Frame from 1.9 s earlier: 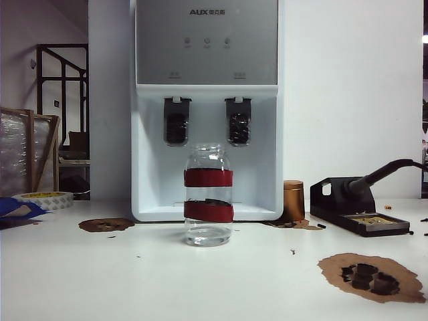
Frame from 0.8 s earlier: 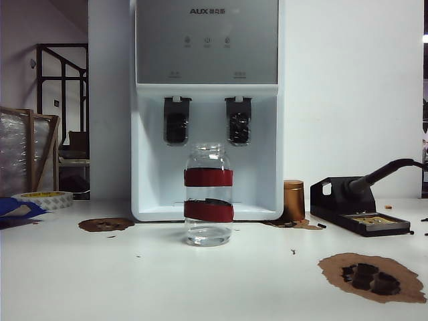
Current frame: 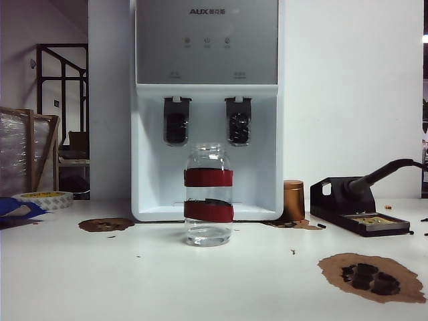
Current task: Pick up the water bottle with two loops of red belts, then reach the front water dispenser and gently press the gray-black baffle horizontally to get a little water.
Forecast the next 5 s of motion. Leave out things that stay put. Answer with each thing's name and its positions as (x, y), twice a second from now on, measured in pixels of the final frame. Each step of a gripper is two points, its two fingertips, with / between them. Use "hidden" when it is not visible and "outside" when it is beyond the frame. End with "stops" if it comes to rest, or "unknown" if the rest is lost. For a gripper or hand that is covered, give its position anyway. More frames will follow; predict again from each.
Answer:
robot's left gripper: outside outside (2, 21)/outside (11, 20)/outside (19, 37)/(52, 9) (61, 59)/(85, 26) (73, 52)/(92, 11) (70, 45)/(88, 3) (67, 44)/outside (65, 45)/(85, 4) (64, 46)/(84, 4)
robot's right gripper: outside outside outside outside outside outside outside (314, 3)/(338, 36) (321, 50)/(358, 77) (242, 135)/(290, 147) (205, 172)/(255, 183)

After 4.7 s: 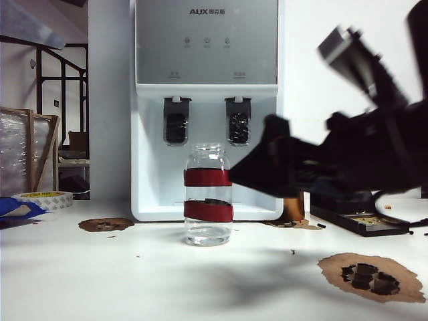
clear bottle with two red bands: (208, 195) (208, 195) (203, 194) (207, 194) (209, 193) (206, 193) (204, 193) (206, 178) (212, 148) (241, 160) (244, 143)
robot's left gripper: (65, 46)/(84, 4) (64, 46)/(84, 4) (65, 46)/(84, 4) (73, 43)/outside stops
robot's right gripper: (228, 174)/(278, 180) (190, 149)/(239, 160) (177, 174)/(227, 180) (179, 180)/(229, 184) (184, 199)/(234, 202) (172, 178)/(221, 183) (180, 185)/(216, 188) (181, 185)/(216, 187) (193, 141)/(228, 142) (220, 157)/(256, 154) (227, 139)/(261, 138)

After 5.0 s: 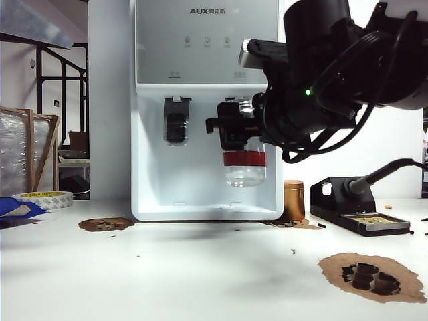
clear bottle with two red bands: (244, 142) (244, 150) (233, 145) (238, 146) (246, 148) (246, 148) (243, 146) (234, 137) (228, 126) (203, 122) (204, 149)
robot's right gripper: (226, 139)/(260, 139) (227, 150)/(260, 150) (219, 141)/(250, 142) (224, 143)/(256, 143) (231, 145)/(262, 144) (230, 145)/(262, 144) (229, 144)/(260, 144) (216, 137)/(249, 137) (220, 118)/(254, 124) (180, 106)/(213, 119) (180, 139)/(214, 147)

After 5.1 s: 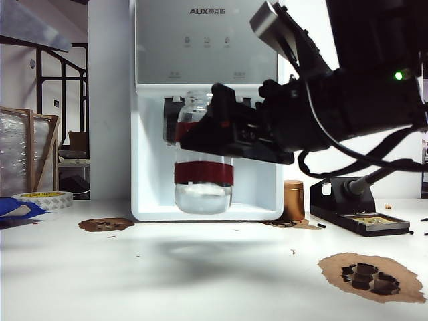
clear bottle with two red bands: (205, 153) (223, 181) (217, 204) (214, 204) (215, 201) (217, 199) (215, 201) (211, 203) (207, 205) stops
robot's left gripper: (71, 48)/(89, 1) (70, 49)/(88, 2) (70, 49)/(88, 2) (71, 48)/(88, 2) (71, 48)/(88, 2) (71, 48)/(87, 3) (73, 51)/(89, 6) (73, 51)/(89, 6) (72, 52)/(89, 8) (72, 52)/(88, 9) (65, 47)/(84, 12)
robot's right gripper: (183, 141)/(218, 148) (200, 170)/(235, 172) (194, 194)/(230, 196) (192, 196)/(227, 197) (195, 195)/(231, 193) (195, 188)/(230, 186) (193, 194)/(229, 193) (193, 200)/(228, 199) (179, 206)/(229, 206) (179, 218)/(230, 219) (220, 192)/(272, 192)

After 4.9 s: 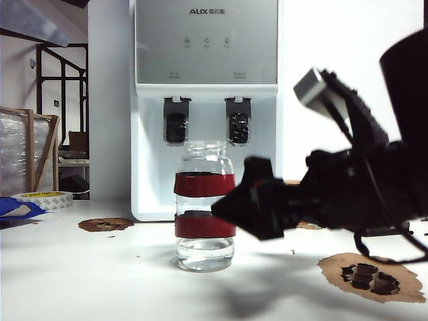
robot's left gripper: (69, 44)/(87, 5) (54, 54)/(77, 30) (36, 36)/(66, 23) outside outside outside outside outside outside outside outside
robot's right gripper: (210, 214)/(261, 212) (270, 143)/(325, 139) (338, 50)/(340, 50) outside outside outside outside outside outside outside outside

